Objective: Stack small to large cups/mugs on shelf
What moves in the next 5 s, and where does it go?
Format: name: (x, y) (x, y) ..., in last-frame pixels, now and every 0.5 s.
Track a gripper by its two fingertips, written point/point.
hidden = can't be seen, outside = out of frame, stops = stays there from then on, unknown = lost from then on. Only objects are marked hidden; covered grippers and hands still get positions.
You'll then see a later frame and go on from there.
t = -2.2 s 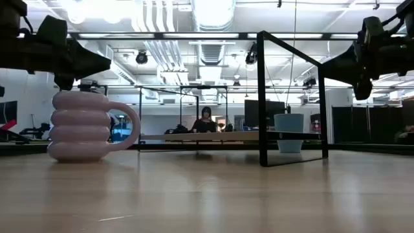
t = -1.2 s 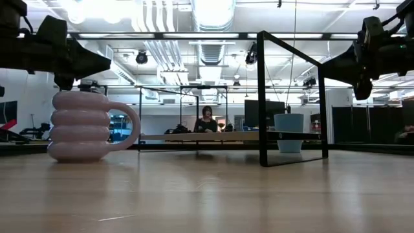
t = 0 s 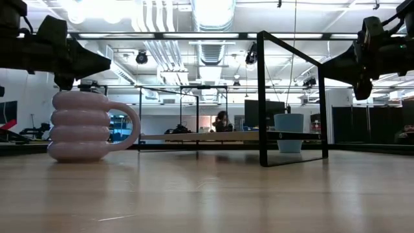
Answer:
robot's left gripper: (110, 70)/(111, 67) (110, 70)/(111, 67) (110, 70)/(111, 67) (109, 71)/(110, 69) (109, 66)/(110, 64) (122, 15)/(124, 14) outside outside outside (142, 13)/(145, 9) (198, 3)/outside
robot's right gripper: (318, 70)/(318, 74) (318, 70)/(318, 74) (317, 68)/(318, 73) (318, 47)/(318, 52) (333, 13)/(334, 16) outside outside outside outside outside/(324, 0) (320, 1)/(323, 2)

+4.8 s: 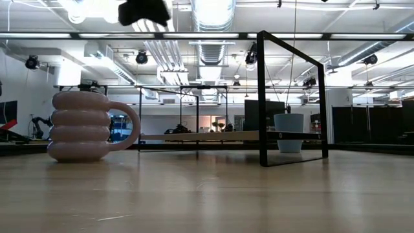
pink ribbed mug: (91, 127) (91, 127) (91, 127) (91, 127) (91, 127) (92, 127) (92, 127) (92, 127) (89, 123) (102, 121) (125, 121)
robot's left gripper: (168, 22)/(170, 17) outside (171, 29)/(174, 22) (103, 52)/(109, 48) (84, 89)/(89, 89) (94, 83)/(99, 83) (93, 87)/(98, 86) (92, 96)/(96, 96) (90, 99)/(91, 99) (115, 79)/(115, 79) (144, 76)/(144, 76)
robot's right gripper: (321, 0)/(323, 1) (322, 4)/(324, 6) (328, 30)/(331, 31) (338, 50)/(340, 50) (342, 56)/(345, 57) (342, 56)/(344, 56) (341, 56)/(343, 56) (339, 56)/(341, 56) (339, 56)/(341, 56) (338, 56)/(340, 56) (335, 55)/(338, 56)

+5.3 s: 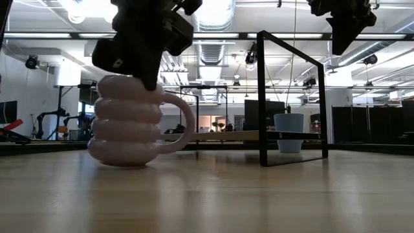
pink ribbed mug: (138, 121) (146, 122) (148, 122) (152, 122) stops
robot's left gripper: (145, 87)/(145, 87) (147, 88)/(152, 84) (155, 84)/(161, 79) (164, 69)/(170, 63) (163, 53)/(169, 46) (157, 17)/(161, 9) (132, 17)/(135, 10) (167, 5)/outside outside outside outside
robot's right gripper: (335, 55)/(337, 56) (332, 55)/(335, 56) (330, 55)/(332, 55) (330, 58)/(332, 59) (313, 51)/(314, 54) (325, 73)/(325, 74) (302, 54)/(302, 56) (299, 47)/(300, 49) (300, 47)/(301, 49) (300, 47)/(301, 49) (297, 46)/(298, 48)

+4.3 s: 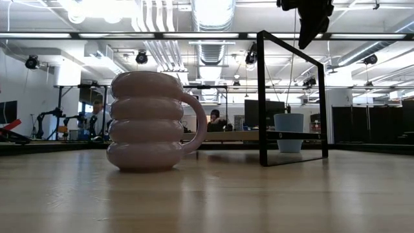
robot's right gripper: (300, 47)/(301, 49) (299, 47)/(299, 49) (297, 46)/(298, 48) (300, 51)/(300, 53) (303, 62)/(303, 63) (301, 62)/(302, 63) (301, 61)/(302, 62) (303, 60)/(302, 61) (304, 58)/(300, 62) (296, 57)/(296, 62) (289, 56)/(289, 61)

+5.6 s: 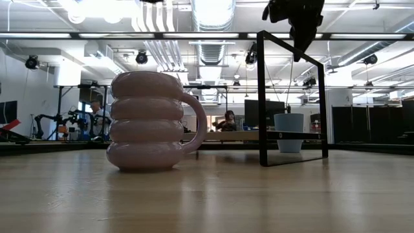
light blue cup: (289, 133) (289, 133) (289, 133) (289, 133) (289, 133) (289, 133) (289, 133) (276, 124) (241, 100) (208, 97) (198, 107)
robot's right gripper: (295, 57)/(295, 62) (292, 76)/(294, 77) (282, 103)/(284, 103) (280, 108)/(283, 108) (276, 113)/(280, 113) (279, 116)/(283, 116) (277, 119)/(280, 118) (276, 117)/(276, 117) (236, 76)/(236, 76) (204, 79)/(204, 79) (193, 98)/(193, 98)

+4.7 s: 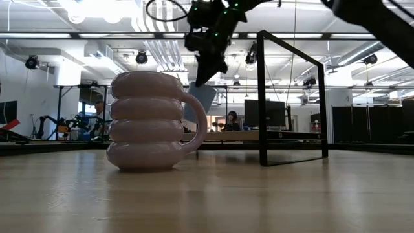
light blue cup: (199, 104) (197, 109) (196, 115) (193, 115) stops
robot's left gripper: outside outside outside outside outside outside outside outside outside outside (132, 72)/(135, 69)
robot's right gripper: (198, 85)/(198, 85) (194, 99)/(194, 99) (193, 98)/(194, 98) (191, 95)/(194, 97) (205, 61)/(207, 64) (216, 19)/(216, 24) (231, 25)/(231, 29) (234, 29)/(235, 32) (237, 25)/(238, 27) (260, 22)/(261, 23) (290, 20)/(292, 21)

